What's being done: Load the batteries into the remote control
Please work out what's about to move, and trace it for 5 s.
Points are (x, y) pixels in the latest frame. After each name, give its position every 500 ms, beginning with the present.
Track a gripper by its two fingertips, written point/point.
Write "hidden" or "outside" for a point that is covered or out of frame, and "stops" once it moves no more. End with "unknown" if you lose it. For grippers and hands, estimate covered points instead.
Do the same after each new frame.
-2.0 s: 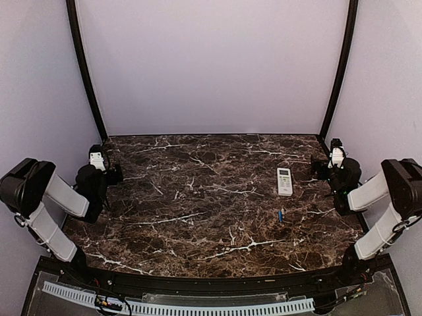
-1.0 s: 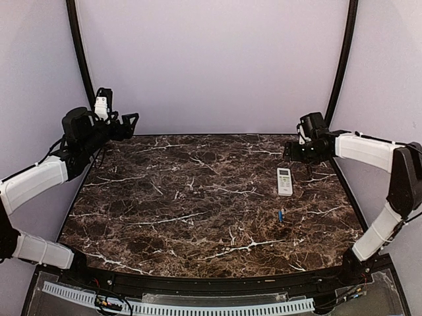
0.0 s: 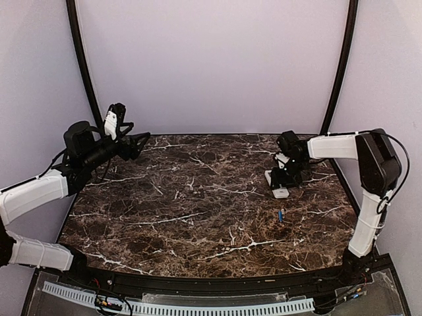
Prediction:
white remote control: (277, 184) (229, 178) (195, 196) (188, 180) (182, 170) (180, 168) (182, 175) (180, 170) (178, 170) (175, 168) (172, 164)
robot's left gripper: (134, 125)/(150, 135) (176, 160)/(179, 192) (186, 183)/(183, 203) (181, 196)/(181, 200) (170, 175)/(171, 179) (172, 181)/(172, 185) (174, 187)/(174, 191) (168, 167)/(173, 193) (167, 153)/(184, 192) (171, 154)/(185, 182) (168, 155)/(180, 175)
robot's right gripper: (272, 188)/(283, 187) (224, 186)/(232, 183) (195, 210)/(202, 205) (193, 203)/(201, 198) (217, 168)/(222, 142) (189, 171)/(189, 157) (188, 172)/(188, 168) (188, 169)/(189, 165) (185, 161)/(187, 159) (182, 162)/(184, 161) (180, 158)/(182, 157)

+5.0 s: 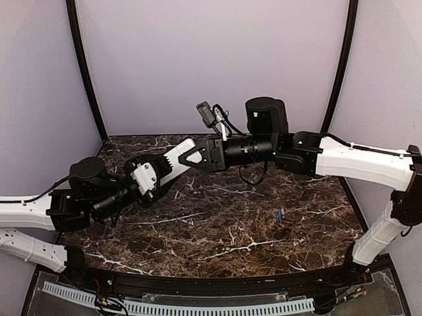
white remote control: (172, 164) (175, 173) (177, 180) (179, 182) (182, 186) (182, 186) (182, 186) (182, 186) (184, 188) (182, 189) (179, 190)
white battery cover: (189, 151) (191, 162) (194, 171) (196, 175) (199, 179) (198, 180) (198, 180) (198, 180) (200, 182) (198, 183) (196, 185)
robot's left gripper: (168, 156)/(179, 176) (169, 170)/(177, 191) (170, 173)/(178, 194) (169, 176)/(177, 195) (173, 179)/(181, 198) (173, 179)/(181, 198) (174, 179)/(181, 198) (174, 180)/(181, 199) (176, 182)/(183, 200) (173, 185)/(180, 203) (173, 183)/(180, 201)
robot's right gripper: (180, 158)/(183, 158) (184, 168)/(192, 164) (186, 173)/(190, 171) (193, 172)/(196, 170) (197, 176)/(200, 175) (198, 176)/(200, 176) (199, 180)/(202, 180) (201, 181)/(202, 181) (202, 183)/(205, 183) (201, 188)/(205, 188) (196, 189)/(211, 188)

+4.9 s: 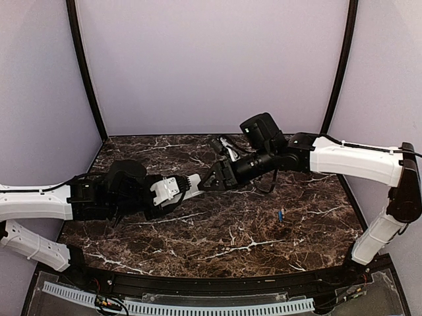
white remote control: (179, 190) (179, 192) (178, 194) (181, 194) stops
white battery cover: (196, 184) (196, 187) (195, 190) (198, 190) (201, 191) (201, 192) (201, 192) (202, 193) (201, 194) (200, 193) (209, 187)
robot's left gripper: (173, 185)/(179, 203) (174, 186)/(179, 204) (170, 190)/(175, 208) (173, 190)/(178, 208) (177, 191)/(181, 209) stops
robot's right gripper: (199, 188)/(211, 187) (189, 191)/(202, 190) (199, 192)/(205, 191) (209, 186)/(214, 186) (209, 186)/(212, 187) (206, 191)/(210, 193) (204, 193)/(207, 194) (206, 195)/(208, 196) (204, 196)/(206, 196) (200, 195)/(200, 195) (206, 189)/(207, 189)

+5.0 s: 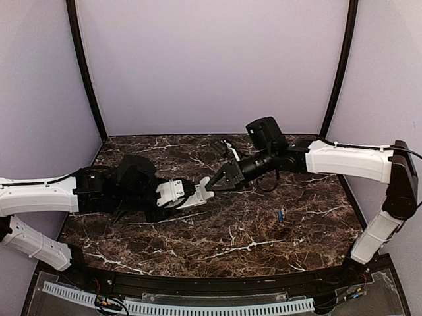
white remote control: (182, 197) (176, 197) (175, 199) (176, 200) (179, 210) (184, 232) (186, 235) stops
white battery cover: (207, 188) (242, 182) hidden (289, 242) (291, 246) stops
robot's left gripper: (176, 193)/(180, 211) (169, 193)/(174, 210) (168, 194)/(174, 211) (169, 195)/(174, 212) (175, 206)/(178, 223) (177, 226)/(178, 241) (183, 232)/(183, 247) (181, 233)/(181, 251) (178, 214)/(181, 236) stops
robot's right gripper: (207, 188)/(208, 188) (241, 188)/(242, 188) (245, 210)/(246, 210) (239, 217)/(243, 214) (250, 195)/(254, 193) (264, 207)/(270, 205) (262, 209)/(269, 206) (268, 209)/(274, 207) (273, 215)/(279, 214) (277, 219)/(283, 218) (276, 222)/(281, 221)

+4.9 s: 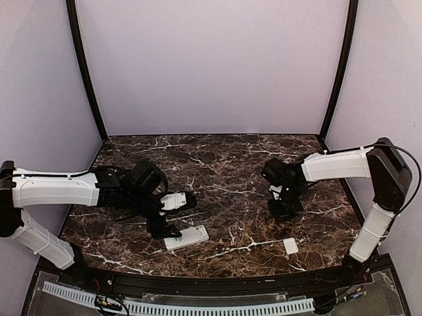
white remote control: (187, 238) (187, 238) (187, 238) (187, 238) (187, 237) (189, 239) (191, 241) (191, 242) (195, 243) (207, 245) (220, 251)
blue battery: hidden hidden hidden hidden (266, 215) hidden hidden (265, 218) (263, 217) (261, 219) (261, 228)
robot's left gripper: (177, 214)/(181, 236) (178, 215)/(181, 237) (178, 216)/(180, 237) (177, 218)/(180, 239) (176, 233)/(177, 256) (177, 236)/(178, 251) (178, 236)/(179, 251) (178, 236)/(178, 251) (183, 239)/(183, 253) (192, 239)/(194, 253) (206, 248)/(210, 263)
robot's right gripper: (277, 221)/(282, 220) (274, 221)/(281, 219) (273, 218)/(277, 217) (269, 219)/(270, 219) (267, 221)/(268, 221) (266, 222)/(270, 221) (268, 224)/(269, 224) (267, 225)/(268, 225) (264, 222)/(265, 222) (264, 225)/(265, 224) (264, 234)/(265, 234)

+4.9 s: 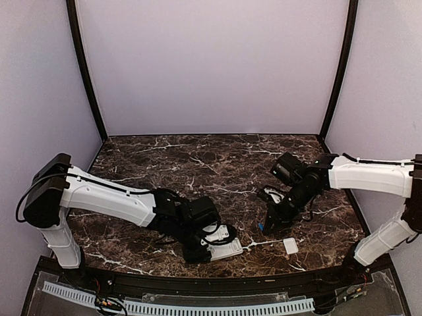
white remote control: (220, 250) (222, 254) (222, 255) (222, 255) (224, 256) (225, 257) (226, 257) (227, 257) (227, 258) (228, 260) (229, 261)
blue battery: (261, 227) (262, 230) (252, 234) (244, 240) (240, 249) (240, 253) (240, 254) (240, 254) (241, 255) stops
robot's left gripper: (204, 247)/(208, 262) (206, 249)/(212, 268) (200, 247)/(205, 268) (206, 251)/(209, 273) (210, 254)/(212, 270) (210, 255)/(213, 270) (210, 256)/(214, 270) (210, 256)/(215, 271) (210, 256)/(215, 272) (212, 258)/(216, 273) (213, 259)/(216, 276)
robot's right gripper: (264, 233)/(265, 233) (264, 237)/(266, 237) (256, 240)/(258, 240) (246, 246)/(247, 246) (242, 255)/(243, 255) (247, 261)/(248, 261) (243, 260)/(244, 260) (241, 260)/(243, 260) (239, 255)/(243, 254) (237, 251)/(245, 250) (241, 236)/(248, 233)

